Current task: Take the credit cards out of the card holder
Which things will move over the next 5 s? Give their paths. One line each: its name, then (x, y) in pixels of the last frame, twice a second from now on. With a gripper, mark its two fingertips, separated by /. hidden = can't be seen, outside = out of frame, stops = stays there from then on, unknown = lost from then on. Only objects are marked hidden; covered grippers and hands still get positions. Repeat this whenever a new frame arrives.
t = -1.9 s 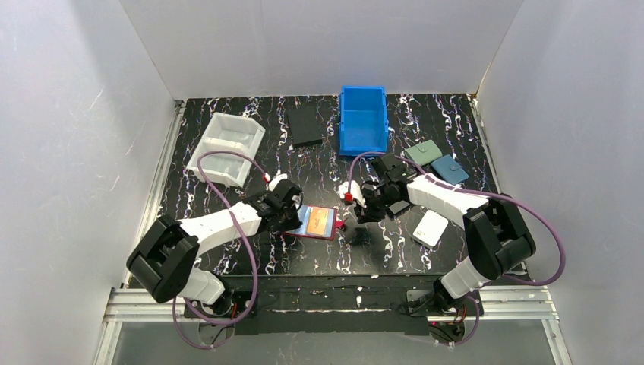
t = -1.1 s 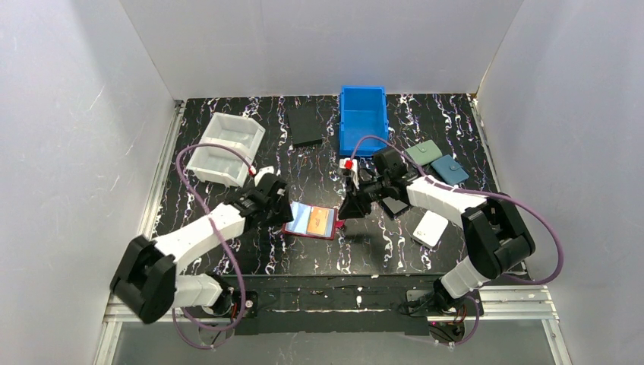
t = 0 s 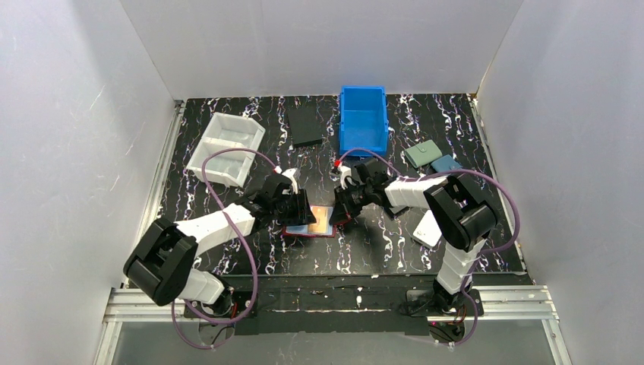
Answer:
red card holder: (309, 221) (320, 220) stops
robot's left gripper: (306, 221)/(315, 220) (310, 224)/(319, 222) (316, 215)/(324, 212) stops
robot's right gripper: (331, 221)/(331, 221) (337, 209)/(337, 209) stops

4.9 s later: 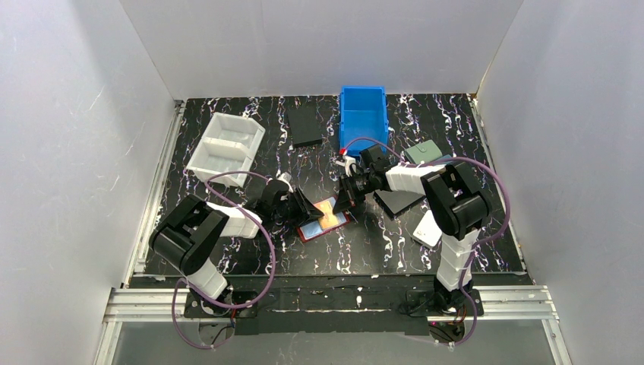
orange credit card: (326, 214) (326, 214) (325, 215) (324, 215) (324, 215) (323, 216) (322, 216) (320, 217) (320, 217) (320, 217) (312, 220)
robot's left gripper: (319, 217)/(323, 214) (320, 217)/(323, 214) (320, 217)/(323, 214) (320, 217)/(323, 214) (320, 217)/(323, 214) (320, 217)/(320, 216) (317, 219)/(317, 218) (316, 220)/(317, 219) (317, 223)/(318, 222) (314, 226)/(315, 225) (308, 228)/(308, 227)

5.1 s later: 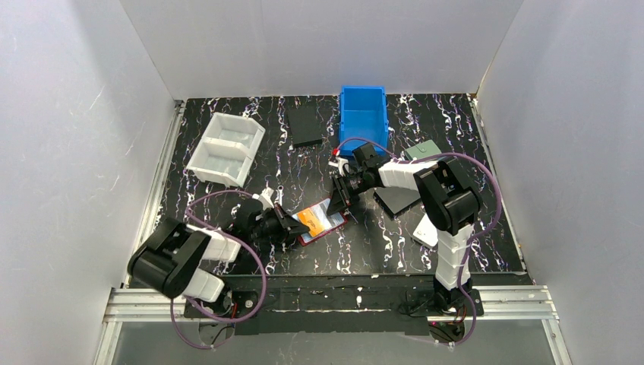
orange credit card: (311, 221) (310, 213) (314, 201) (320, 201) (325, 203) (329, 203) (334, 203) (341, 210) (346, 217) (329, 214) (324, 212)
robot's left gripper: (309, 228)/(310, 228) (305, 224)/(306, 224) (311, 208)/(311, 209) (322, 211)/(322, 211) (322, 211)/(323, 211) (315, 212)/(322, 214) (290, 197)/(310, 205) (306, 195)/(320, 213) (331, 210)/(340, 223) (338, 215)/(339, 216) (317, 213)/(317, 214)
robot's right gripper: (328, 213)/(330, 213) (334, 209)/(337, 203) (333, 214)/(332, 200) (331, 213)/(329, 203) (329, 208)/(328, 203) (330, 206)/(330, 206) (340, 206)/(340, 206) (348, 216)/(348, 216) (348, 220)/(348, 220) (348, 225)/(345, 217) (341, 223)/(338, 214)

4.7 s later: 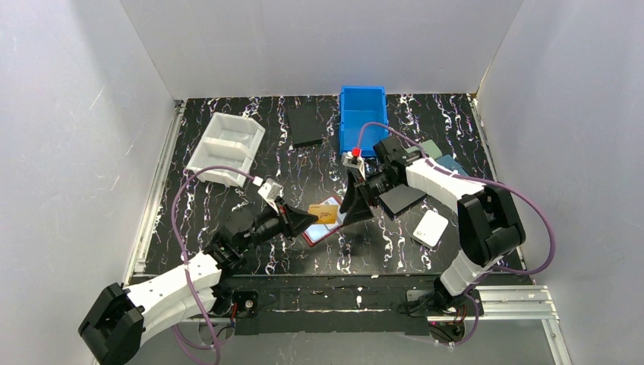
orange credit card: (323, 214) (324, 211) (325, 208) (327, 213) (330, 220) (331, 222) (331, 223) (311, 206) (259, 161) (236, 126) (238, 121)
robot's left gripper: (317, 215)/(318, 216) (321, 208)/(321, 209) (310, 204)/(324, 211) (308, 192)/(328, 207) (325, 211)/(333, 220) (332, 212)/(334, 214) (334, 217)/(335, 219) (310, 201)/(310, 201) (239, 141)/(240, 141) (233, 117)/(233, 117) (235, 120)/(236, 120)
robot's right gripper: (342, 222)/(339, 212) (334, 216)/(331, 210) (332, 212)/(332, 212) (336, 219)/(336, 219) (339, 223)/(339, 223) (340, 224)/(340, 224) (340, 225)/(340, 225) (343, 223)/(340, 211) (346, 208)/(348, 195) (346, 209)/(348, 196) (346, 213)/(347, 201)

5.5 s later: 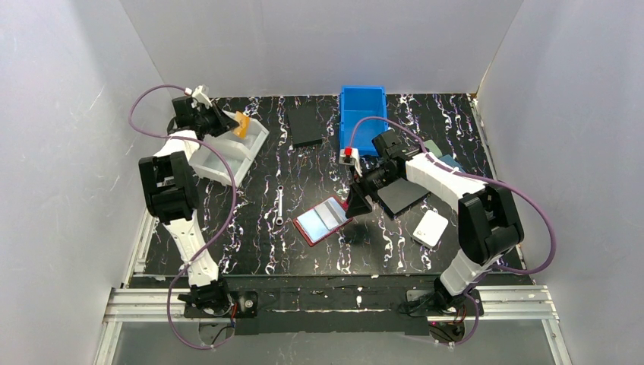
orange credit card: (240, 125) (245, 130) (245, 132) (248, 138) stops
robot's left gripper: (238, 124)/(239, 124) (241, 127)/(241, 127) (242, 131)/(243, 130) (235, 130)/(242, 127) (213, 119)/(235, 108) (249, 186)/(263, 178) (288, 218)/(301, 211) (311, 221)/(321, 215) (316, 223)/(325, 218) stops
robot's right gripper: (345, 215)/(346, 203) (346, 217)/(347, 205) (346, 217)/(347, 205) (346, 217)/(347, 205) (348, 216)/(350, 203) (356, 231)/(352, 208) (342, 216)/(345, 210) (336, 213)/(338, 212) stops

